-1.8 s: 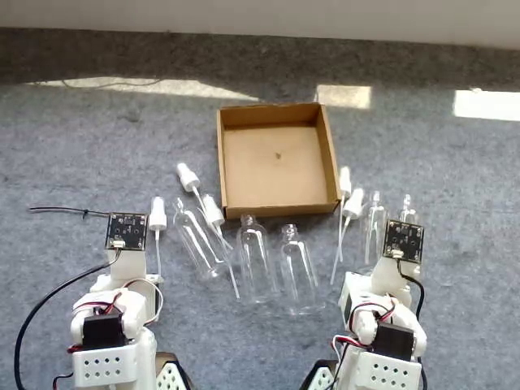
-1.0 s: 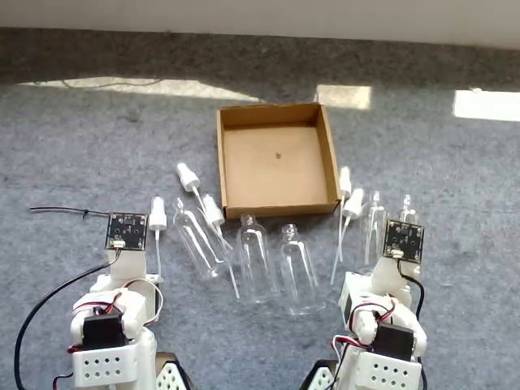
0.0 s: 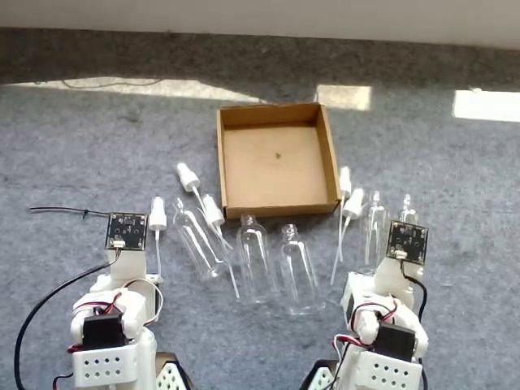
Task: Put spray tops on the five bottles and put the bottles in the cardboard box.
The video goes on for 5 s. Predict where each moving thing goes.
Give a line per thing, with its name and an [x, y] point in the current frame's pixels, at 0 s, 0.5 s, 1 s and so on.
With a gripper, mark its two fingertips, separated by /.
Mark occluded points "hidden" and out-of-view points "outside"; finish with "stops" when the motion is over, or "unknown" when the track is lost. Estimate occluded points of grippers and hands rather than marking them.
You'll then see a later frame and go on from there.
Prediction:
clear plastic bottle: [405, 237] [405, 237] [405, 237] [402, 237] [399, 237] hidden hidden hidden hidden hidden [436, 244]
clear plastic bottle: [373, 234] [374, 234] [375, 234] [374, 235] [373, 236] [368, 239] [359, 244] [350, 249] stops
left gripper: [140, 275]/[130, 275] [140, 275]/[130, 275] [140, 275]/[130, 275] [140, 275]/[130, 275] [140, 275]/[130, 275] [140, 275]/[130, 275] [140, 275]/[130, 275] [140, 275]/[130, 275] [140, 275]/[130, 275] [137, 273]/[127, 273] [123, 262]/[112, 260]
right gripper: [384, 275]/[394, 277] [398, 251]/[409, 253] [412, 227]/[425, 230] [406, 219]/[428, 223] [400, 210]/[432, 216] [395, 209]/[430, 215] [391, 213]/[426, 218] [388, 216]/[422, 222] [390, 213]/[427, 220] [396, 209]/[434, 218] [411, 204]/[448, 215]

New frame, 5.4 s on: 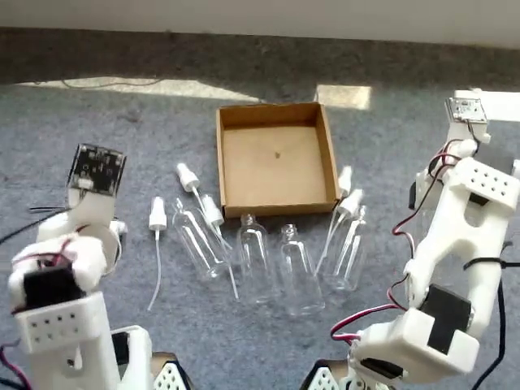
clear plastic bottle: [448, 253] [448, 253] [448, 253] [448, 253] [448, 260] [449, 266] [441, 277] [435, 285] hidden hidden [312, 191]
white spray top with tube: [158, 232] [158, 232] [158, 232] [146, 234] hidden hidden hidden hidden [153, 175] [172, 117] [209, 67]
left gripper: [111, 237]/[94, 234] [147, 202]/[112, 197] [175, 213]/[141, 207] [159, 218]/[144, 213] [149, 206]/[133, 202] [138, 194]/[121, 191] [136, 192]/[118, 189] [136, 194]/[119, 191] [156, 165]/[136, 161] [189, 87]/[159, 86] [228, 38]/[190, 39]
right gripper: [414, 203]/[453, 210] [409, 214]/[448, 218] [415, 219]/[453, 222] [417, 221]/[454, 224] [414, 251]/[453, 243] [411, 281]/[452, 261] [403, 300]/[446, 272] [406, 300]/[444, 276] [411, 233]/[447, 225] [348, 179]/[383, 174] [281, 171]/[317, 160]

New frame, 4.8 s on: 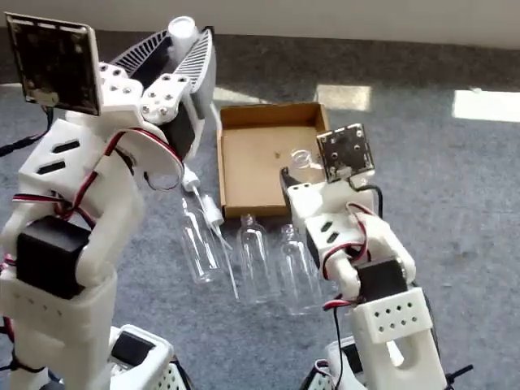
clear plastic bottle: [314, 188] [310, 195] [305, 203] [308, 202] [314, 200] [316, 199] [316, 199] [316, 199] [324, 184] [325, 148] [303, 113]
white spray top with tube: [192, 58] [234, 79] [276, 100] [290, 137] [301, 163] [303, 162] [303, 162] [304, 162] [315, 149] [322, 116] [301, 83]
left gripper: [210, 28]/[171, 31] [253, 53]/[217, 51] [297, 77]/[262, 71] [288, 103]/[250, 93] [265, 106]/[217, 90] [293, 136]/[251, 117] [304, 134]/[263, 115] [311, 129]/[272, 110] [266, 135]/[225, 119] [184, 153]/[142, 147] [176, 188]/[133, 184]
right gripper: [284, 169]/[319, 158] [277, 174]/[312, 162] [271, 179]/[305, 165] [275, 177]/[311, 165] [283, 171]/[319, 163] [284, 173]/[321, 163] [284, 174]/[321, 164] [284, 175]/[322, 164] [295, 158]/[333, 149] [302, 120]/[339, 116] [284, 89]/[316, 86]

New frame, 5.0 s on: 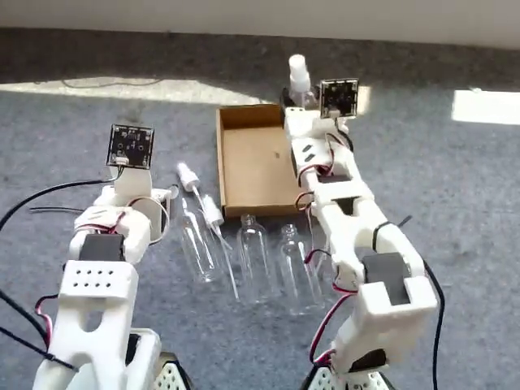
clear plastic bottle: [303, 113] [318, 109] [283, 111] [247, 111] [239, 111] [240, 111] [240, 117] stops
white spray top with tube: [301, 83] [320, 79] [284, 80] [246, 81] [236, 81] [235, 81] [239, 88] stops
right gripper: [284, 89]/[316, 86] [303, 83]/[334, 88] [266, 86]/[298, 88] [229, 88]/[261, 86] [220, 89]/[251, 85] [219, 89]/[252, 85] [220, 87]/[259, 83] [222, 83]/[267, 79] [254, 53]/[306, 50] [333, 165]/[381, 167] [348, 222]/[389, 225]

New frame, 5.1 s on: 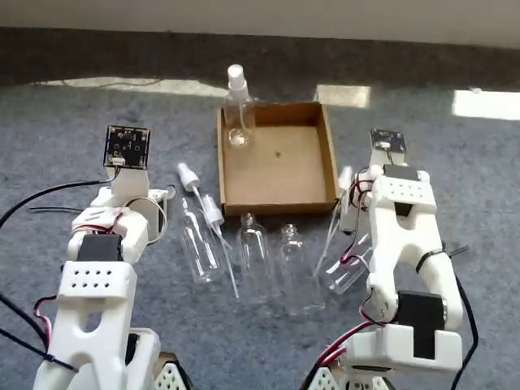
clear plastic bottle: [357, 260] [385, 254] [401, 251] hidden hidden [427, 260] [428, 260] [428, 260] hidden [428, 260] hidden
left gripper: [173, 188]/[130, 185] [174, 190]/[131, 188] [174, 192]/[132, 189] [174, 192]/[132, 190] [174, 193]/[132, 191] [174, 193]/[132, 191] [197, 200]/[157, 191] [213, 208]/[176, 195] [153, 213]/[113, 212] [147, 219]/[108, 221] [147, 220]/[108, 221]
right gripper: [348, 229]/[387, 232] [378, 226]/[415, 232] [400, 223]/[435, 232] [409, 218]/[445, 227] [412, 222]/[451, 229] [405, 234]/[446, 239] [403, 228]/[443, 234] [405, 222]/[441, 232] [401, 235]/[438, 243] [358, 185]/[397, 194] [350, 185]/[390, 196]

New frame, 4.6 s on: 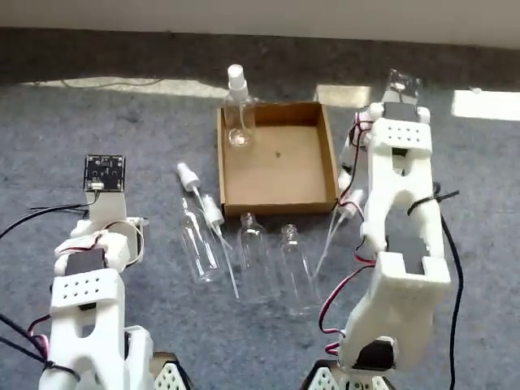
white spray top with tube: [342, 218] [343, 219] [349, 223] [350, 226] [303, 185] hidden [163, 237] [79, 222] stops
left gripper: [147, 220]/[108, 222] [147, 219]/[108, 221] [147, 219]/[108, 221] [141, 219]/[102, 222] [120, 216]/[81, 224] [69, 223]/[33, 240] [64, 222]/[29, 238] [93, 219]/[55, 232] [96, 220]/[59, 232] [99, 221]/[62, 232] [102, 222]/[64, 232]
right gripper: [345, 169]/[385, 178] [352, 191]/[392, 202] [354, 200]/[389, 210] [356, 202]/[374, 209] [302, 157]/[321, 160] [189, 173]/[207, 167] [144, 199]/[180, 182] [203, 156]/[240, 145] [253, 163]/[289, 158] [302, 170]/[339, 170] [339, 176]/[374, 181]

